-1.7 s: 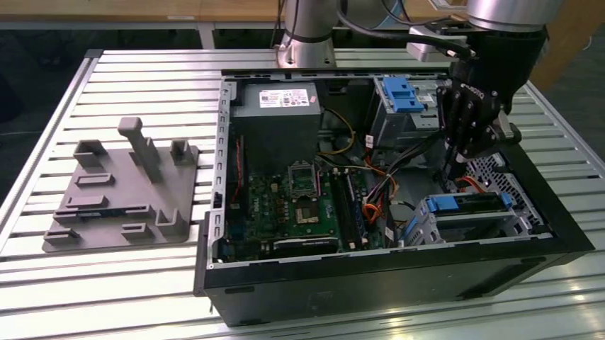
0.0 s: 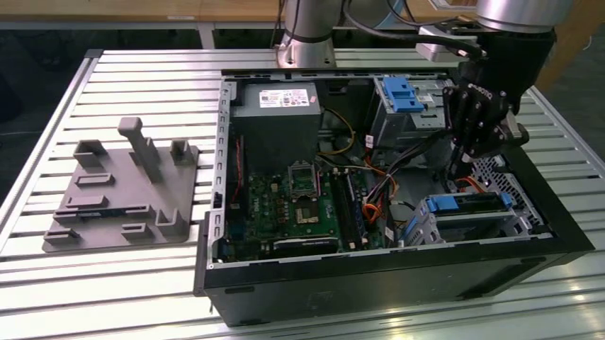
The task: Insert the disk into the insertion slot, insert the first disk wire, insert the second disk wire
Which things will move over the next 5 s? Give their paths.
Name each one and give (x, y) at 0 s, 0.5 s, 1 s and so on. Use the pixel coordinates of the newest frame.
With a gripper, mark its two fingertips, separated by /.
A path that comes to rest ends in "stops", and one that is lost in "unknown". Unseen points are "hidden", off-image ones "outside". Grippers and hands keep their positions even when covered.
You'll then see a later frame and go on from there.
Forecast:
black disk power cable connector: (451, 180) (452, 180) (454, 181) (458, 182) (458, 183) (458, 185) (457, 185) (456, 185) (457, 186) (458, 188) (461, 190)
gripper: (455, 171)/(457, 173) (454, 172)/(456, 174) (453, 172)/(455, 174) (459, 173)/(461, 175) (461, 175)/(463, 177) (462, 178)/(463, 180) (461, 178)/(462, 180) (460, 177)/(461, 180) (461, 178)/(462, 180) (461, 180)/(463, 183) (464, 185)/(466, 187)

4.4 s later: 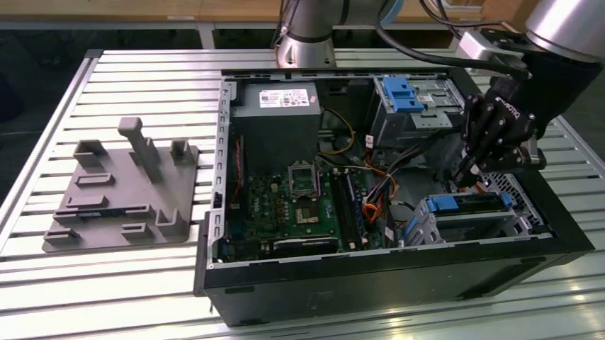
gripper: (461, 179)/(462, 182) (464, 185)/(465, 187) (467, 184)/(469, 187) (468, 184)/(469, 187) (467, 182)/(468, 185) (467, 183)/(468, 186) (467, 183)/(468, 186) (467, 184)/(469, 187) stops

